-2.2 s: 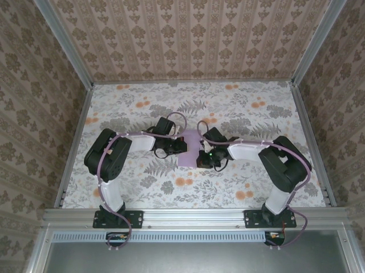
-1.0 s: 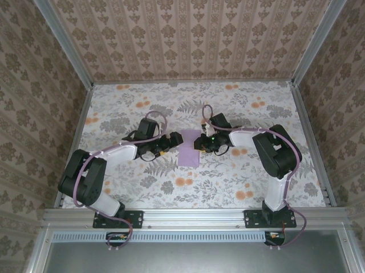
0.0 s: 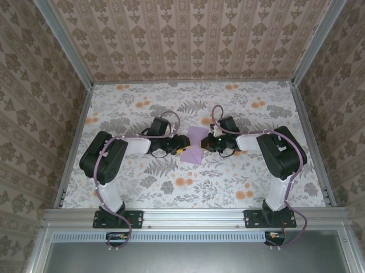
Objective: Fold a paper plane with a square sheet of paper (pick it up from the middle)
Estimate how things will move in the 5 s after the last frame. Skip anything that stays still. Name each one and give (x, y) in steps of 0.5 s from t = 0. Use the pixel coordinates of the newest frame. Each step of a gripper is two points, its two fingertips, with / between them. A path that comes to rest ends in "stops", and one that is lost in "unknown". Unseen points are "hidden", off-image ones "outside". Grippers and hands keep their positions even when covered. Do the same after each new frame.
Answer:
purple sheet of paper: (194, 145) (196, 145) (197, 144) (197, 144) (198, 144) (198, 144) (180, 129) (144, 137) (161, 146) (166, 147) (167, 146)
robot's left gripper: (185, 149)/(190, 145) (187, 149)/(191, 146) (190, 147)/(194, 145) (190, 147)/(194, 145) (191, 146)/(194, 144) (194, 144)/(194, 144) (176, 129)/(176, 129) (151, 133)/(151, 133) (168, 146)/(169, 147) (179, 151)/(184, 153) (181, 152)/(187, 153)
robot's right gripper: (200, 146)/(200, 146) (202, 146)/(202, 146) (202, 145)/(203, 145) (203, 145)/(203, 145) (204, 145)/(204, 145) (204, 142)/(209, 145) (212, 131)/(228, 136) (219, 132)/(236, 138) (223, 133)/(240, 140) (223, 134)/(240, 142) (216, 138)/(227, 144)

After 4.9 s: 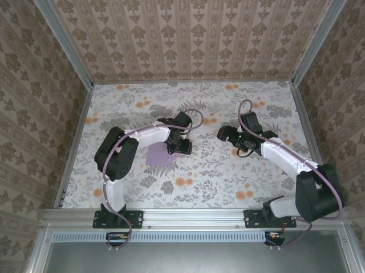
purple sheet of paper: (166, 146) (169, 147) (169, 147) (169, 147) (174, 146) (178, 145) (179, 149) (179, 149) (179, 150) (182, 151) (185, 153)
robot's left gripper: (180, 152)/(187, 153) (182, 152)/(183, 152) (173, 150)/(178, 149) (146, 160)/(162, 154) (155, 158)/(169, 150) (172, 146)/(181, 140) (175, 142)/(183, 137) (152, 144)/(161, 136) (150, 147)/(158, 141) (165, 148)/(170, 145) (181, 153)/(181, 152)
robot's right gripper: (220, 136)/(234, 143) (191, 145)/(193, 146) (187, 147)/(188, 148) (187, 147)/(188, 148) (187, 147)/(188, 148) (187, 147)/(188, 148) (201, 134)/(203, 135) (174, 147)/(175, 147) (171, 158)/(172, 159) (182, 160)/(186, 160) (201, 156)/(209, 158)

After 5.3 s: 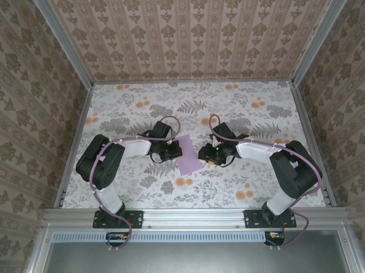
robot's left gripper: (181, 156)/(181, 155) (180, 156)/(181, 156) (180, 156)/(181, 156) (180, 156)/(181, 156) (181, 155)/(181, 155) (174, 147)/(175, 147) (175, 151)/(175, 151) (177, 150)/(177, 150) stops
robot's right gripper: (199, 158)/(206, 161) (196, 165)/(201, 167) (194, 165)/(199, 167) (193, 160)/(197, 162) (197, 164)/(197, 164) (197, 165)/(197, 165) (189, 162)/(189, 162) (184, 160)/(184, 161) stops

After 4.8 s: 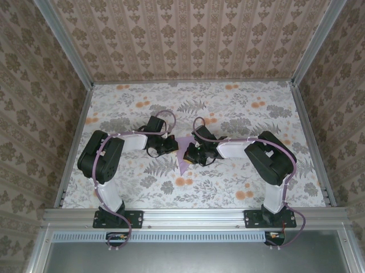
robot's left gripper: (177, 149)/(178, 149) (178, 149)/(178, 149) (177, 149)/(178, 149) (167, 144)/(170, 142) (177, 152)/(178, 151) (180, 157)/(180, 157) stops
robot's right gripper: (184, 160)/(185, 160) (184, 159)/(184, 160) (182, 159)/(184, 160) (178, 156)/(185, 160) (184, 160)/(184, 160) (184, 160)/(184, 160) (186, 158)/(186, 158) (188, 160)/(188, 160) (199, 151)/(200, 151) (190, 153)/(190, 153) (202, 150)/(202, 150)

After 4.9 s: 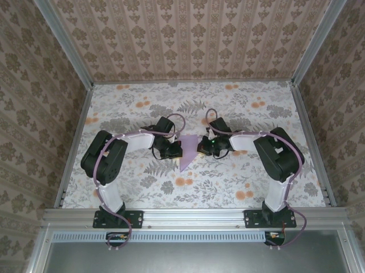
robot's left gripper: (180, 157)/(180, 157) (180, 156)/(180, 156) (179, 154)/(180, 154) (184, 159)/(185, 159) (186, 162)/(186, 162) (184, 163)/(185, 162) (185, 163)/(185, 163) (181, 167)/(181, 167) stops
robot's right gripper: (198, 151)/(198, 151) (191, 153)/(191, 153) stops

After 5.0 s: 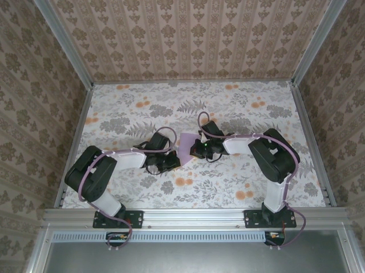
robot's left gripper: (179, 166)/(179, 166) (179, 166)/(179, 166) (179, 166)/(179, 166) (179, 166)/(179, 166) (179, 166)/(179, 166) (175, 173)/(175, 173) (178, 160)/(183, 159) (184, 153)/(186, 153) (183, 154)/(183, 154) stops
robot's right gripper: (190, 154)/(191, 154) (184, 163)/(184, 163) (192, 156)/(192, 157) (198, 151)/(198, 151) (187, 158)/(187, 158) (187, 158)/(187, 158) (191, 154)/(195, 156) (201, 148)/(210, 153) (200, 150)/(208, 155) (196, 149)/(203, 154) (194, 149)/(200, 153)

